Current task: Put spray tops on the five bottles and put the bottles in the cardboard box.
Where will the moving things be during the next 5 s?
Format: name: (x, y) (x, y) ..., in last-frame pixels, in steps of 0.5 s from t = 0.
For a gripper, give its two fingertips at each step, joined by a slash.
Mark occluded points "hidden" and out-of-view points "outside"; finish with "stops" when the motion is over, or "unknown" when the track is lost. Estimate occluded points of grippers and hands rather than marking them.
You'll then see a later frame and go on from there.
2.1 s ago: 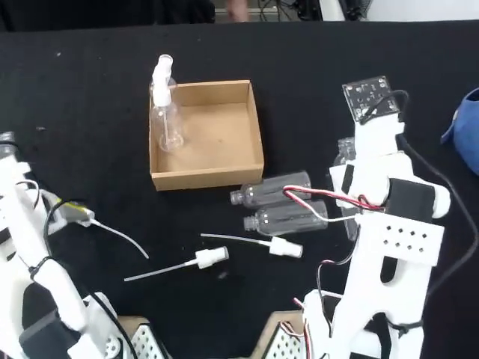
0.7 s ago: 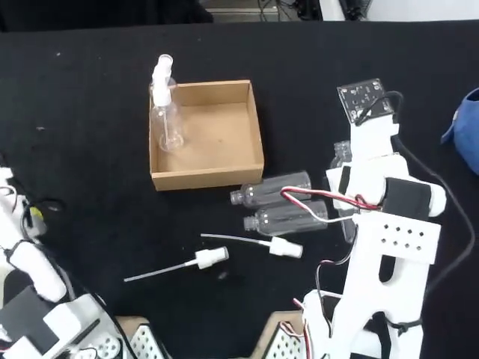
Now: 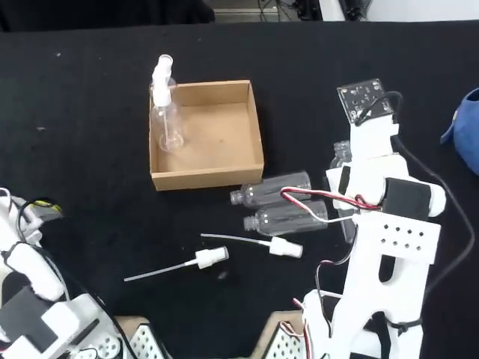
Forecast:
white spray top: (48, 239) (38, 236) (30, 221) (32, 184) (68, 132) (135, 88) (186, 77) (197, 81) (191, 94) (194, 104) (197, 106)
clear plastic bottle: (352, 193) (344, 192) (319, 184) (272, 171) (241, 169) (228, 173) (219, 179) stops
left gripper: (48, 221)/(61, 212) (37, 227)/(49, 221) (28, 219)/(39, 215) (27, 181)/(43, 178) (57, 123)/(86, 122) (119, 74)/(157, 76) (170, 57)/(207, 63) (181, 60)/(217, 67) (172, 75)/(212, 81) (175, 85)/(214, 93) (180, 86)/(218, 96)
right gripper: (334, 190)/(370, 185) (324, 187)/(361, 183) (296, 178)/(335, 171) (245, 164)/(286, 148) (213, 159)/(251, 139) (201, 163)/(236, 145) (192, 172)/(225, 152) stops

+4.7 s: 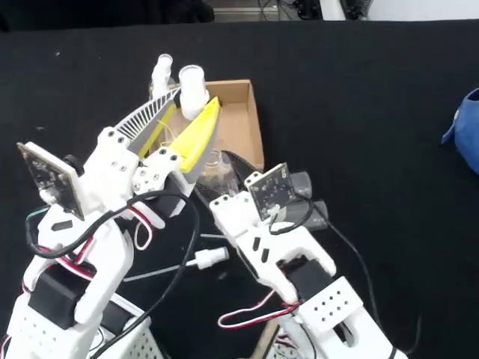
white spray top: (197, 107) (197, 105) (184, 108) (185, 117) (204, 128) (212, 141) (201, 149) (184, 153) (152, 136) (164, 117) (171, 114)
clear plastic bottle: (219, 179) (219, 179) (219, 179) (219, 179) (219, 179) (219, 179) (207, 182) (187, 186) (158, 167) (169, 147) (174, 142)
left gripper: (180, 87)/(217, 98) (180, 85)/(218, 95) (161, 88)/(204, 95) (163, 98)/(205, 106) (189, 110)/(222, 119) (180, 118)/(233, 133) (129, 131)/(199, 142) (66, 149)/(138, 147) (57, 154)/(130, 150) (42, 166)/(105, 152) (46, 177)/(102, 159)
right gripper: (192, 172)/(225, 152) (192, 172)/(225, 152) (192, 172)/(225, 152) (192, 172)/(225, 152) (192, 172)/(225, 152) (192, 172)/(225, 152) (179, 173)/(214, 151) (158, 175)/(195, 151) (134, 158)/(168, 138) (144, 140)/(179, 122) (148, 129)/(182, 113)

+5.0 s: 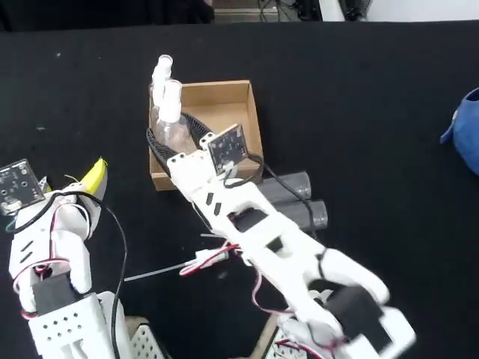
white spray top: (171, 114) (166, 118) (161, 120) (162, 128) (164, 127) (166, 126) (167, 129) (170, 133) stops
clear plastic bottle: (174, 142) (168, 144) (165, 146) (167, 150) (168, 149) (170, 148) (171, 150) stops
right gripper: (148, 129)/(182, 113) (144, 129)/(176, 114) (143, 135)/(172, 120) (145, 141)/(173, 126) (146, 141)/(174, 125) (148, 140)/(176, 124) (148, 142)/(176, 125) (150, 145)/(180, 127) (147, 150)/(182, 128) (141, 156)/(184, 129) (142, 152)/(188, 124)

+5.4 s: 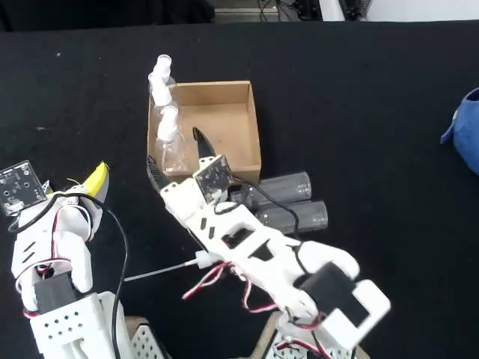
right gripper: (148, 156)/(195, 127) (173, 157)/(190, 144) (196, 138)/(203, 136) (189, 142)/(195, 140) (181, 146)/(188, 144) (180, 140)/(187, 138) (182, 129)/(189, 127) (184, 118)/(192, 117) (184, 115)/(192, 113) (183, 113)/(190, 112) (182, 111)/(189, 110)

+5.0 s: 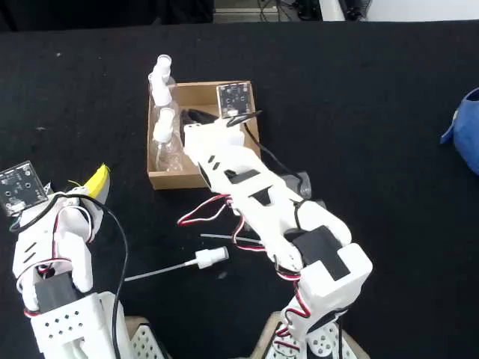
clear plastic bottle: (287, 218) (287, 218) (287, 218) (287, 218) (287, 218) (287, 218) (287, 218) hidden (287, 220) (287, 212) (319, 209)
clear plastic bottle: (272, 191) (272, 191) (272, 191) (272, 191) (272, 191) (272, 191) (272, 191) (272, 191) (272, 191) (275, 181) (276, 189)
left gripper: (50, 183)/(105, 165) (50, 183)/(105, 165) (51, 184)/(105, 165) (51, 184)/(105, 165) (54, 186)/(107, 167) (57, 189)/(108, 171) (58, 191)/(109, 173) stops
right gripper: (182, 111)/(189, 110) (180, 105)/(188, 104) (188, 103)/(195, 101) (196, 101)/(203, 98) (228, 99)/(235, 95) (263, 155)/(275, 142) (284, 202)/(294, 179) (281, 235)/(281, 201) (280, 236)/(280, 204) (281, 229)/(283, 197) (310, 223)/(317, 192)

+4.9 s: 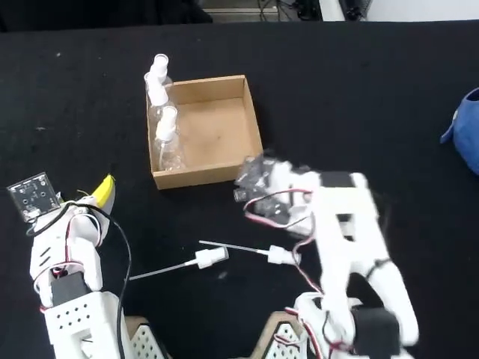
clear plastic bottle: (302, 210) (385, 203) hidden hidden (416, 230) stops
clear plastic bottle: (275, 186) (281, 202) (283, 207) (284, 212) stops
right gripper: (294, 225)/(299, 194) (372, 214)/(390, 187) (404, 189)/(425, 168) (414, 159)/(437, 147) (335, 125)/(359, 122) (278, 132)/(300, 124) (257, 136)/(277, 127) (257, 143)/(276, 135) (258, 147)/(275, 140) (260, 149)/(276, 141) (261, 150)/(278, 143)

